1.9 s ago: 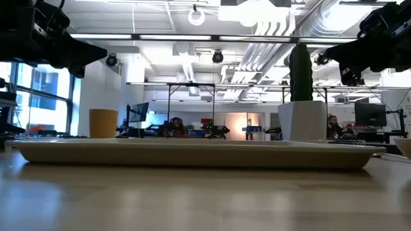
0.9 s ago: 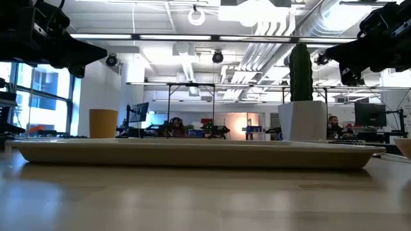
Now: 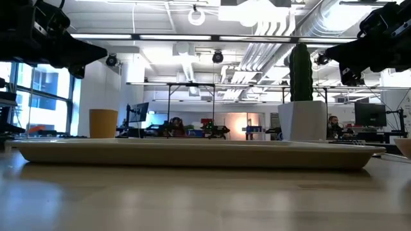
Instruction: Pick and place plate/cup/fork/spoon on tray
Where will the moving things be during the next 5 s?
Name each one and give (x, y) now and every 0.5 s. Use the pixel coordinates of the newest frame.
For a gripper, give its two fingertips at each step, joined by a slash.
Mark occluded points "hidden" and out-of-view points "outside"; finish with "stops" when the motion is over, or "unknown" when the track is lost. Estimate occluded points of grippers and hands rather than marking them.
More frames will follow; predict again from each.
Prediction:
orange plate: (405, 148) (405, 148) (405, 148) (405, 148) (405, 148) (405, 148) (405, 148) (405, 148) (405, 148) (406, 148) (397, 134)
robot's left gripper: (108, 54)/(108, 54) (110, 31)/(110, 31) (124, 31)/(124, 31) (178, 38)/(178, 38) (261, 43)/(264, 35) (335, 45)/(347, 27) (354, 62)/(379, 36) (386, 86)/outside outside (396, 131)/outside (397, 161)/outside
robot's right gripper: (326, 53)/(326, 53) (324, 54)/(324, 54) (316, 54)/(316, 54) (313, 71)/(313, 71) (315, 77)/(315, 83) (325, 42)/(327, 49) (353, 71)/(358, 76) outside outside outside outside

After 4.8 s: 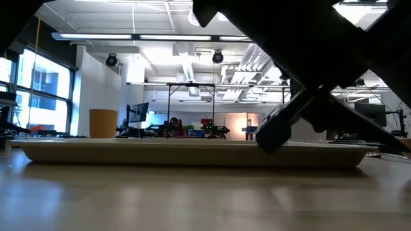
cream rectangular tray: (194, 153) (194, 153) (194, 152) (193, 152) (193, 152) (193, 152) (193, 152) (193, 152) (190, 152) (182, 153) (184, 154)
orange plate: (407, 148) (381, 114) (354, 80) (328, 47) (287, 80) (247, 113) (221, 134) (216, 137) (210, 139) stops
robot's left gripper: outside outside (382, 98)/(382, 98) (260, 66)/(260, 66) (219, 82)/(219, 82) (197, 110)/(197, 110) (168, 132)/(171, 132) (175, 105)/(181, 103) (159, 75)/(163, 72) (142, 83)/(147, 82) (136, 76)/(142, 74)
robot's right gripper: outside outside outside (379, 51)/(381, 58) (331, 9)/(332, 16) (299, 46)/(301, 52) (304, 93)/(308, 96) (284, 115)/(294, 121) (275, 137)/(285, 141) (274, 152)/(285, 156) (269, 109)/(278, 113)

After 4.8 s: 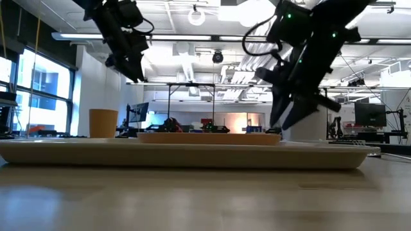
orange cup: (103, 126) (103, 126) (103, 126) (103, 126) (105, 126) (106, 126) (108, 126) (119, 110) (131, 98) (134, 115) (134, 119)
robot's left gripper: (137, 82)/(142, 81) (122, 80)/(129, 79) (104, 94)/(112, 94) (101, 103)/(109, 103) (95, 116)/(104, 117) (97, 124)/(104, 124) (99, 123)/(100, 124) (105, 109)/(105, 109) (127, 95)/(127, 95) (128, 114)/(128, 114) (128, 115)/(128, 115)
robot's right gripper: (270, 125)/(280, 129) (264, 92)/(273, 97) (273, 99)/(281, 102) (277, 101)/(284, 105) (278, 103)/(285, 107) (280, 105)/(287, 109) (280, 106)/(287, 109) (279, 103)/(287, 108) (277, 100)/(286, 105) (284, 95)/(293, 100) (290, 89)/(299, 95)

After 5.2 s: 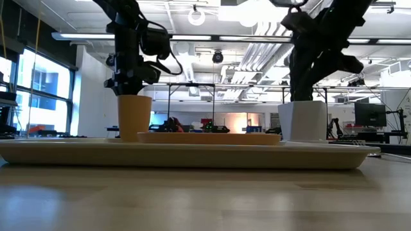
orange cup: (135, 119) (139, 121) (141, 122) (147, 125) stops
metal fork: (392, 155) (392, 155) (392, 155) (392, 155) (392, 155) (392, 155) (392, 155) (391, 155) (368, 138) (315, 100) (262, 62)
robot's left gripper: (128, 115)/(128, 115) (133, 115)/(133, 115) (138, 117)/(138, 117) (140, 123)/(140, 123) (135, 122)/(140, 122) (136, 107)/(143, 108) (166, 88)/(174, 87) (199, 71)/(207, 67) (206, 63)/(213, 56) (239, 50)/(246, 40) (251, 60)/(259, 50)
robot's right gripper: (291, 83)/(300, 90) (288, 76)/(297, 82) (286, 68)/(295, 75) (310, 86)/(321, 91) (326, 92)/(339, 96) (398, 141)/outside (378, 154)/(392, 154) (381, 165)/(391, 165) (338, 125)/(339, 125) (276, 71)/(276, 71) (260, 57)/(261, 57)

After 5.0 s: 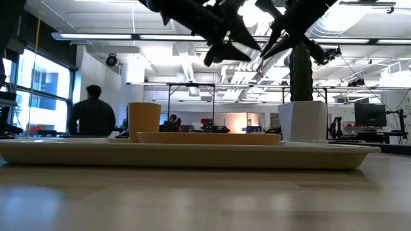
metal fork: (262, 62) (258, 62) (253, 63) (228, 72) (173, 95) (118, 118) (94, 132) (91, 139) stops
robot's left gripper: (251, 60)/(259, 50) (255, 63)/(261, 57) (260, 56)/(260, 56) (238, 60)/(238, 60) (176, 54)/(176, 54) (112, 111)/(112, 111) (102, 140)/(102, 140) (87, 151)/(91, 150) (82, 125)/(89, 120) (4, 51)/outside outside
robot's right gripper: (260, 57)/(261, 57) (258, 55)/(258, 55) (254, 51)/(255, 51) (262, 47)/(267, 51) (277, 47)/(286, 53) (278, 46)/(288, 53) (295, 41)/(305, 49) (294, 50)/(305, 58) (222, 50)/(233, 64) (117, 62)/(136, 77) outside

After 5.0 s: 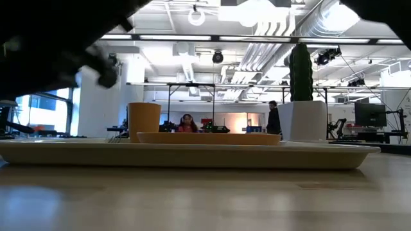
robot's right gripper: outside outside outside outside (27, 113)/(30, 113) (22, 114)/(25, 114) (22, 113)/(25, 113) (41, 116)/(43, 116) (36, 50)/(52, 58) (76, 93)/(91, 100) (100, 94)/(115, 100)

